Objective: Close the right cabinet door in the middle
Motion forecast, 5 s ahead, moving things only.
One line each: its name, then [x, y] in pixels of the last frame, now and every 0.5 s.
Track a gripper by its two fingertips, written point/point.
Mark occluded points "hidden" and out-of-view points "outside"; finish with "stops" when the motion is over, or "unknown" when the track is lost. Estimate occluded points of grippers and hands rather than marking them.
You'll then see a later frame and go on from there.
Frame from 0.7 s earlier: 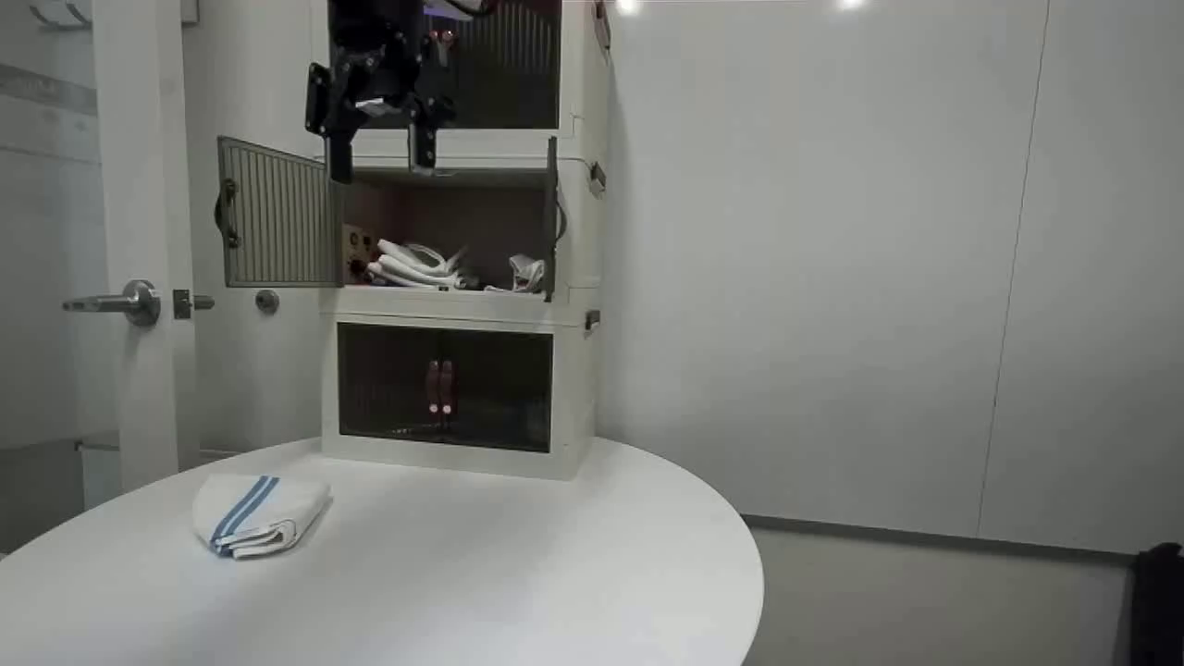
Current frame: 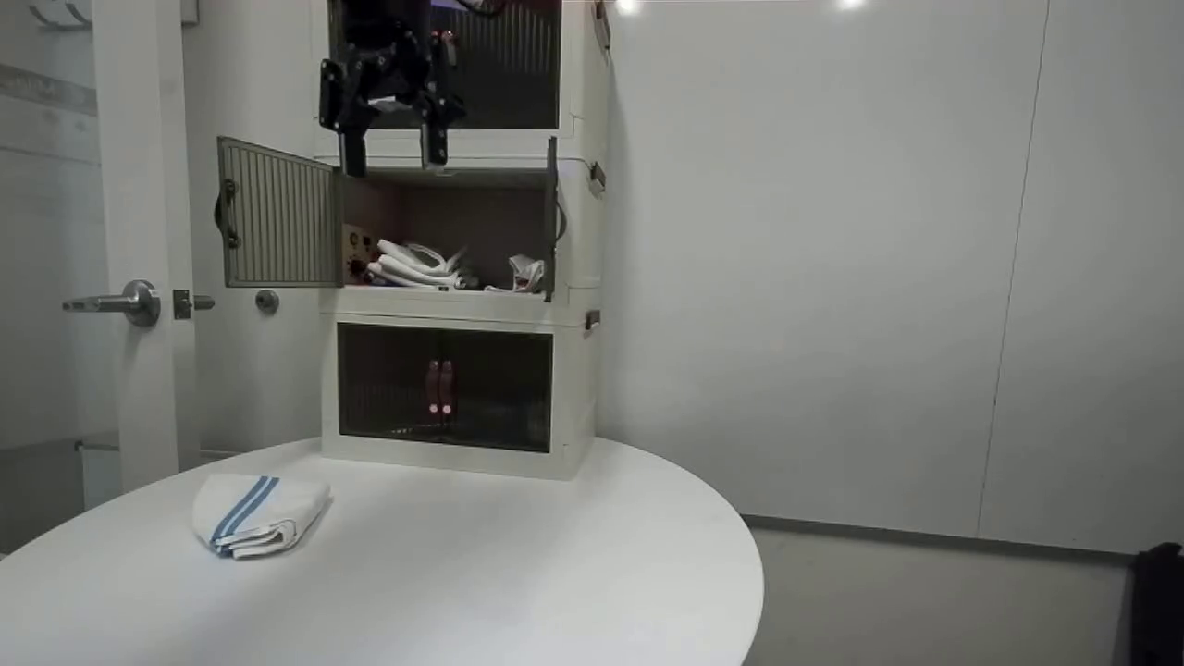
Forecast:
dark translucent cabinet door: [553, 222] [553, 222] [553, 222] [553, 222] [551, 222] [546, 222] [531, 222] [511, 223] [503, 225] [498, 226] [493, 227]
gripper: [433, 172]/[361, 180] [486, 123]/[411, 128] [501, 119]/[427, 119] [541, 121]/[468, 124] [565, 122]/[494, 124] [545, 156]/[477, 148] [525, 172]/[458, 162] [492, 172]/[425, 158] [465, 173]/[399, 153] [458, 177]/[395, 155] [472, 178]/[412, 159]

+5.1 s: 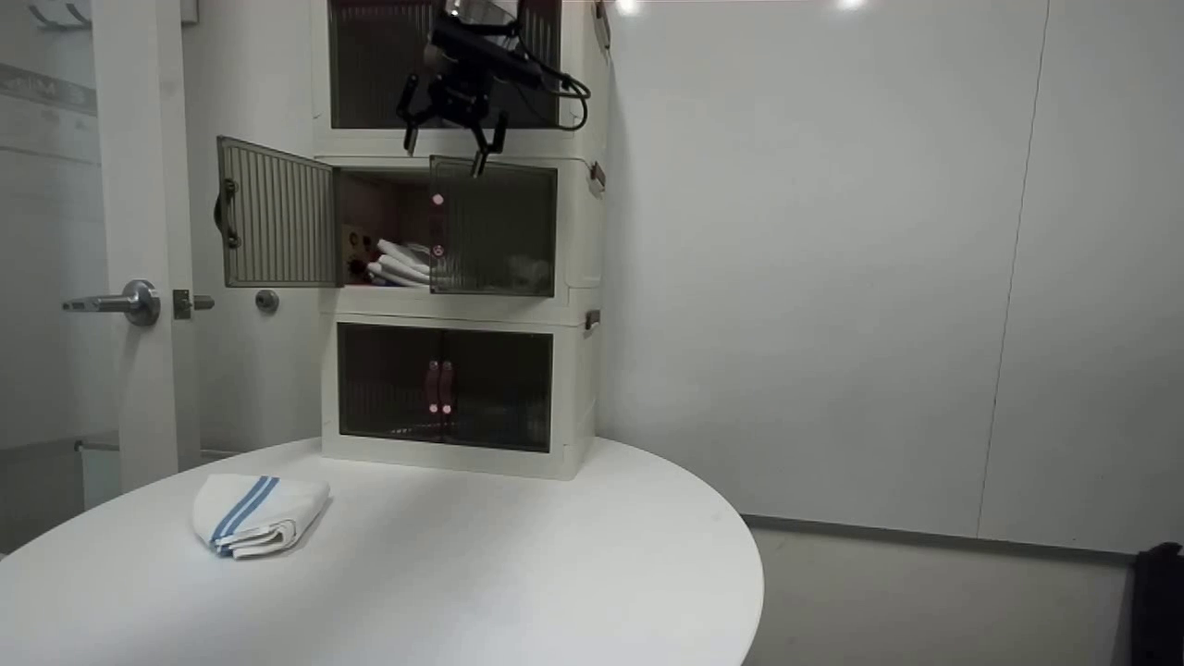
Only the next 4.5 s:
gripper: [473, 179]/[414, 160] [484, 185]/[427, 169] [503, 197]/[448, 190] [504, 200]/[450, 195] [508, 208]/[456, 206] [501, 181]/[443, 176] [457, 174]/[392, 161] [421, 176]/[353, 163] [395, 167]/[320, 159] [395, 167]/[319, 162]

